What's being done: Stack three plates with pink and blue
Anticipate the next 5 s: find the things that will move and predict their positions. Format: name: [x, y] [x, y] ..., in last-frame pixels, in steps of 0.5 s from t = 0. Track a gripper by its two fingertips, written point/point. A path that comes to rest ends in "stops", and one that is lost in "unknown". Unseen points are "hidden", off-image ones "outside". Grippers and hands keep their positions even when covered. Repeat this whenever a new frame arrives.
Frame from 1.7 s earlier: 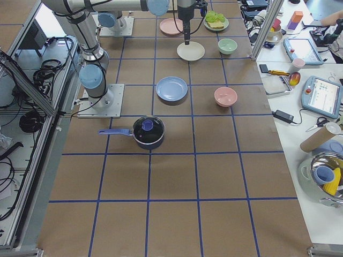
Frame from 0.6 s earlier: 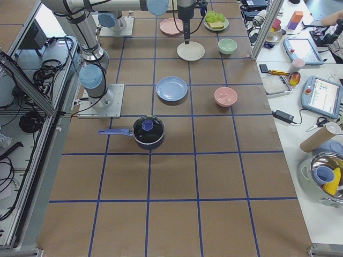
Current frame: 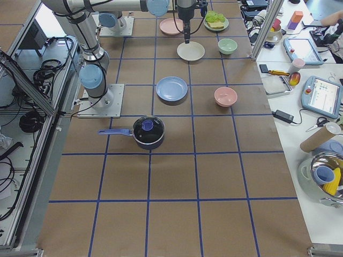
blue plate: [171, 89] [171, 89] [171, 89] [171, 89] [171, 89] [171, 89] [173, 87] [177, 84] [180, 81] [181, 79] [183, 77]
pink plate: [172, 26] [172, 26] [172, 26] [172, 26] [172, 26] [172, 26] [173, 26] [174, 25] [175, 24] [180, 22] [187, 20]
robot's left gripper: [176, 3]/[177, 10] [174, 11]/[175, 17] [174, 21]/[175, 26] [174, 26]/[175, 30] [174, 29]/[175, 32] [174, 31]/[175, 34] [175, 32]/[175, 35] [175, 33]/[175, 34] [177, 31]/[177, 32] [180, 27]/[180, 27] [187, 25]/[187, 25]
robot's right gripper: [187, 32]/[187, 43] [183, 40]/[183, 51] [180, 64]/[179, 75] [177, 84]/[177, 96] [176, 95]/[176, 106] [173, 97]/[173, 105] [173, 99]/[173, 103] [173, 98]/[173, 99] [180, 92]/[180, 92] [182, 89]/[182, 90] [182, 87]/[182, 87]

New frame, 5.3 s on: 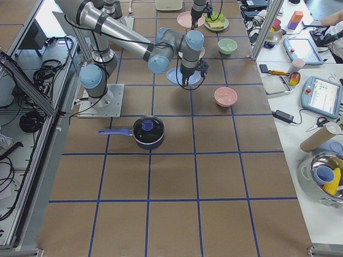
blue plate: [183, 76] [184, 76] [184, 76] [183, 76] [183, 76] [184, 75] [184, 75] [184, 75] [184, 74] [183, 73] [185, 68]
pink plate: [190, 19] [194, 28] [193, 37] [192, 46] [191, 50] stops
robot's left gripper: [192, 28]/[192, 28] [196, 38]/[196, 38] [195, 49]/[195, 49] [193, 56]/[193, 56] [192, 57]/[193, 57] [195, 57]/[195, 58] [195, 57]/[195, 58] [195, 57]/[195, 57] [195, 57]/[196, 58] [195, 52]/[196, 59] [197, 41]/[199, 48]

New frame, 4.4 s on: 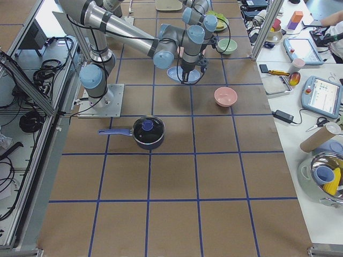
blue plate: [183, 74] [185, 68] [186, 63] [188, 57] [191, 50] stops
robot's left gripper: [195, 53]/[196, 59] [196, 43]/[199, 50] [199, 29]/[201, 36] [200, 14]/[201, 20] [195, 6]/[195, 12] outside/[188, 4] outside outside outside outside outside
robot's right gripper: [183, 83]/[183, 83] [182, 82]/[182, 82] [183, 73]/[182, 73] [183, 64]/[183, 64] [185, 55]/[185, 56] [187, 53]/[187, 53] [186, 53]/[186, 53] [188, 53]/[187, 55] [197, 49]/[194, 59] [193, 46]/[192, 56] [180, 37]/[180, 48]

